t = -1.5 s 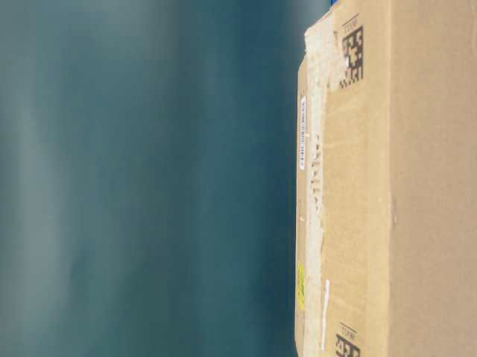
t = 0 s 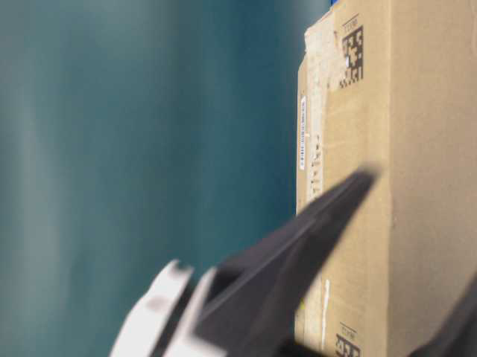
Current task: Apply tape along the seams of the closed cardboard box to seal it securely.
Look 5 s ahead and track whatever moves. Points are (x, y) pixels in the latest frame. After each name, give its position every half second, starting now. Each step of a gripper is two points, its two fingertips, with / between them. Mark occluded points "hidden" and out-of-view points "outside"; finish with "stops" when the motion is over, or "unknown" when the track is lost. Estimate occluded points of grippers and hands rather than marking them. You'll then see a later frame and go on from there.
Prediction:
strip of tan tape: hidden hidden hidden hidden hidden (368, 77) (325, 116) (282, 154) (294, 179) (310, 194) (310, 193)
left gripper: (371, 170)/(476, 277) outside outside outside outside (269, 125)/(282, 130) (245, 150)/(256, 155) (221, 176)/(229, 181) (257, 209)/(265, 214) (293, 234)/(301, 241) (294, 235)/(301, 242)

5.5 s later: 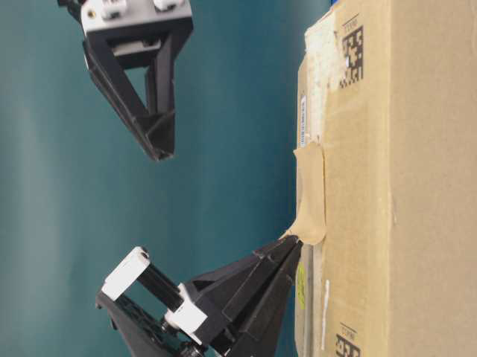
strip of tan tape: (310, 193) (309, 193) (312, 195) (315, 199) (318, 203) (321, 207) (320, 210) (315, 209) (314, 209) (317, 210) (321, 210)
left gripper: (294, 236)/(301, 242) (294, 236)/(301, 242) (294, 237)/(302, 242) (298, 240)/(306, 247) (296, 242)/(313, 263) (292, 243)/(323, 281) (267, 246)/(310, 291) (212, 250)/(265, 289) (215, 247)/(263, 277) (258, 238)/(289, 257) (300, 229)/(315, 238)
right gripper: (158, 159)/(170, 156) (229, 181)/(242, 178) (300, 184)/(316, 183) (303, 186)/(320, 185) (306, 185)/(323, 184) (309, 184)/(325, 183) (303, 179)/(319, 178) (283, 168)/(299, 166) (282, 176)/(297, 174) (293, 196)/(305, 194) (304, 216)/(314, 214)

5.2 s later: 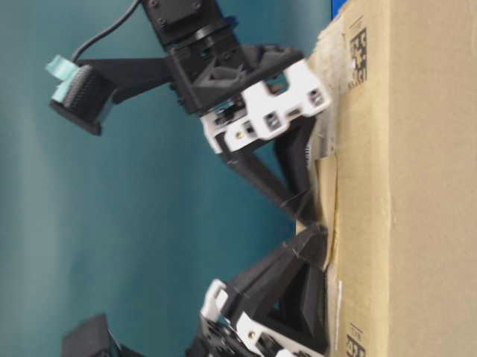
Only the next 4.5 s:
strip of tan tape: (322, 210) (327, 211) (329, 211) (328, 211) (327, 210) (332, 210) (328, 211) (321, 211) stops
left gripper: (317, 225)/(325, 230) (317, 253)/(327, 259) (318, 253)/(329, 260) (321, 235)/(332, 241) (324, 217)/(335, 223) (330, 255)/(342, 262) (309, 295)/(319, 301) (282, 321)/(290, 326) outside outside
right gripper: (308, 225)/(317, 222) (316, 185)/(324, 182) (318, 182)/(326, 177) (314, 204)/(324, 198) (310, 227)/(323, 219) (325, 189)/(336, 184) (292, 160)/(303, 158) (220, 101)/(231, 99) (170, 18)/(180, 17) outside

